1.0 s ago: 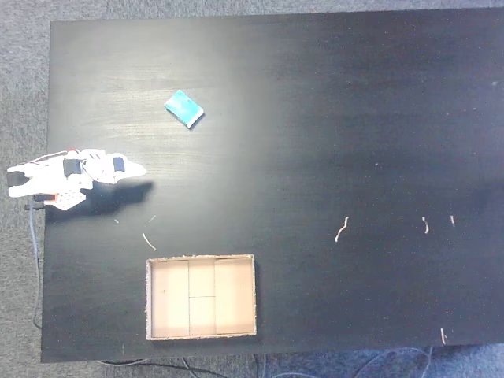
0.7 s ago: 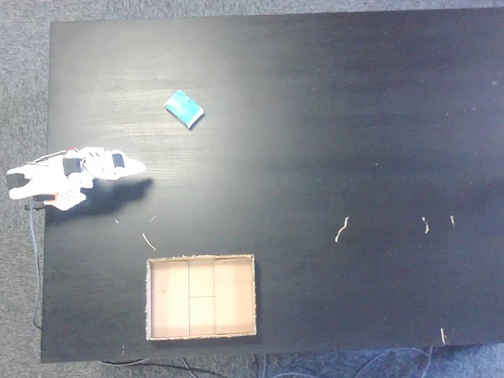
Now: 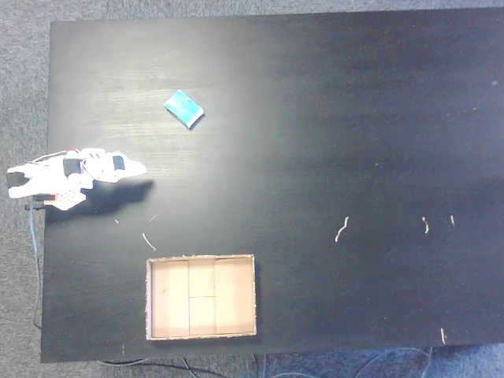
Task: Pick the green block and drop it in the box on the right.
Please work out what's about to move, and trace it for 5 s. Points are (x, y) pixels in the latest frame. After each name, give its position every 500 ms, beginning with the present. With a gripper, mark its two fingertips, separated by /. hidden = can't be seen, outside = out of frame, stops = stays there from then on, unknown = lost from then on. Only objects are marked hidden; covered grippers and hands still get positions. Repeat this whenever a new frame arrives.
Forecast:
blue-green block: (184, 109) (186, 108) (187, 107) (175, 140) (155, 196) (165, 250) (194, 302) stops
gripper: (148, 169)/(148, 169) (159, 136)/(177, 117) (177, 117)/(196, 94) (172, 116)/(181, 104) (166, 142)/(175, 133) (176, 290)/(186, 292) (182, 292)/(208, 294) (153, 182)/(153, 182) (148, 164)/(148, 164) stops

